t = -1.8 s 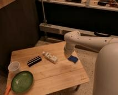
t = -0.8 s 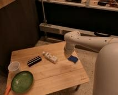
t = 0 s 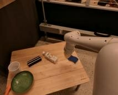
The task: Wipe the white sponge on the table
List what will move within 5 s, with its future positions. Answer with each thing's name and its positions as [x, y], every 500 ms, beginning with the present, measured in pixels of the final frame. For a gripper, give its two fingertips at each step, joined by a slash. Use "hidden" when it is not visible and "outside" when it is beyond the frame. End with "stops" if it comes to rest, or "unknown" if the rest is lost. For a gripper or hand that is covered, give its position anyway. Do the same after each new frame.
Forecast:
robot's right gripper: [66, 57]/[67, 56] [66, 57]/[67, 56] [66, 56]/[67, 56] [66, 51]/[66, 50] [65, 49]/[66, 48] [71, 48]/[72, 46] [72, 53]/[75, 47] [71, 58]/[75, 49] [71, 59]/[75, 51] [70, 60]/[74, 52] [70, 61]/[74, 53]

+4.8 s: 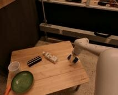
blue sponge: [73, 59] [73, 59] [73, 59] [68, 60] [66, 59] [64, 58] [63, 57] [69, 59] [70, 64] [64, 68] [59, 71]
small white bottle: [51, 57] [51, 57] [51, 57] [51, 57] [50, 57] [48, 56] [46, 55] stops
robot's right gripper: [70, 61]/[74, 53] [70, 61]/[74, 54] [71, 60]/[72, 56] [68, 59]/[70, 56] [64, 59]/[64, 58] [59, 57]/[59, 56] [60, 55]/[60, 54] [69, 57]/[69, 56] [69, 62]/[69, 61] [62, 69]/[62, 67] [57, 69]/[57, 67]

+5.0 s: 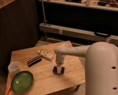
blue sponge: [59, 71] [57, 66] [56, 63] [58, 61] [64, 60] [72, 61] [71, 66] [67, 71] [61, 73] [58, 71] [55, 65]
robot's right gripper: [57, 69]/[57, 67] [56, 65]/[56, 64] [55, 60]/[54, 59] [55, 60]/[55, 59] [63, 57]/[64, 56] [72, 59]/[72, 58] [70, 64]/[71, 63] [66, 69]/[66, 68] [60, 71]/[60, 69] [57, 69]/[57, 68] [54, 64]/[54, 63]

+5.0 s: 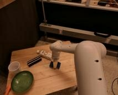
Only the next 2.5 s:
blue sponge: [55, 65] [55, 65] [60, 62] [66, 60] [70, 61] [70, 67]
robot's right gripper: [54, 64]/[54, 63] [54, 63]/[54, 61] [60, 60]/[60, 59] [69, 57]/[69, 56] [70, 58]/[70, 57] [70, 64]/[70, 63]

